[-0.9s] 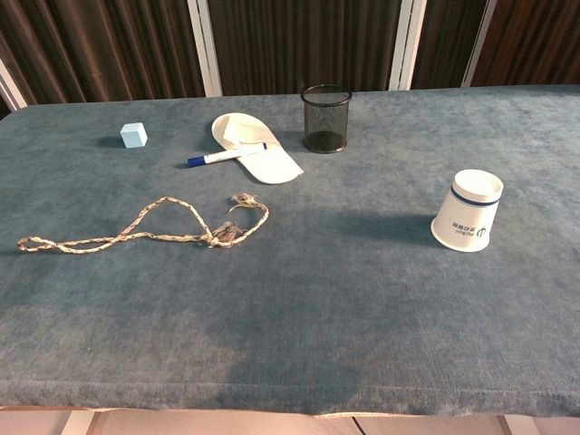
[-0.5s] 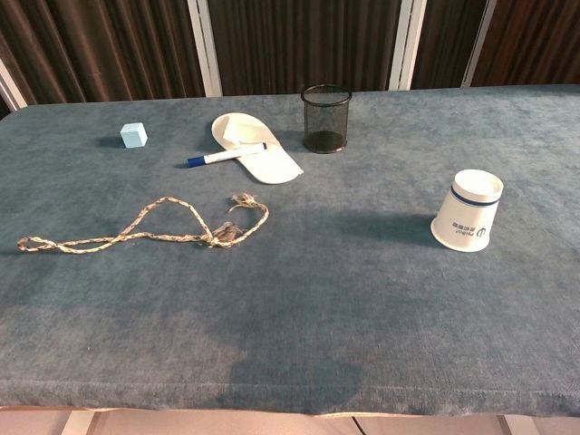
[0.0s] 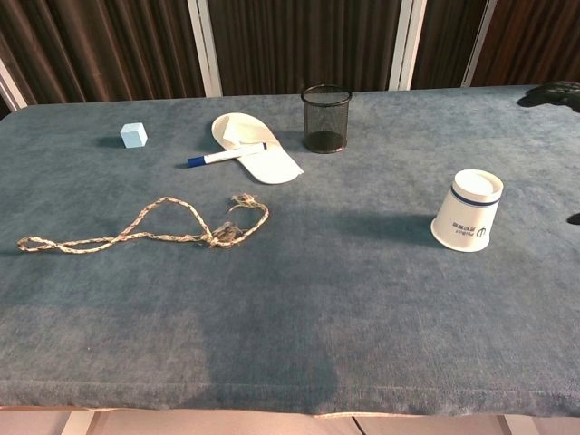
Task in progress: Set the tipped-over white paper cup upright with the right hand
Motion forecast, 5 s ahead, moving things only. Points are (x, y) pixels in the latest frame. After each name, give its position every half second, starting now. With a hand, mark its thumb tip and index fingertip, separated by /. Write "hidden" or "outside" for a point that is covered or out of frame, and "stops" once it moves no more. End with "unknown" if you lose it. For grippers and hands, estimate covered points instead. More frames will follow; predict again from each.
white paper cup: (467, 211) (467, 211) (464, 206) (458, 195) (450, 183) (466, 203) (477, 212) (480, 213) (482, 214) (473, 202) (452, 191)
five-fingered robot hand: (567, 220)/(517, 103) (498, 215)/(452, 124) (468, 211)/(434, 161) (458, 193)/(436, 170) (460, 178)/(435, 153) (490, 195)/(456, 174) (510, 222)/(465, 173) (500, 238)/(451, 181) (481, 244)/(442, 198) (465, 227)/(442, 186) (446, 204)/(426, 162)

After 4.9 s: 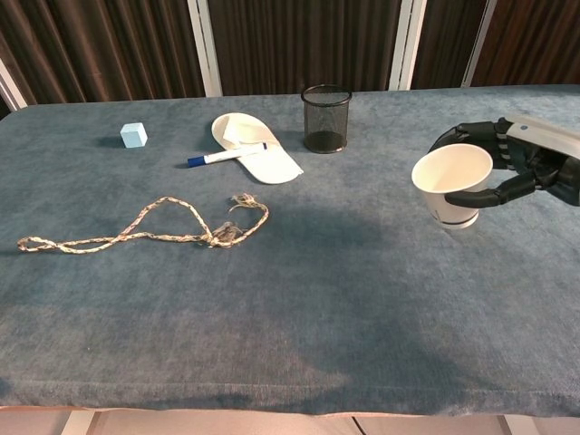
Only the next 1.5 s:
white paper cup: (452, 184) (451, 217) (467, 217) (468, 217)
five-fingered robot hand: (445, 197)/(429, 155) (451, 234)/(416, 192) (471, 248)/(430, 179) (499, 224)/(452, 125)

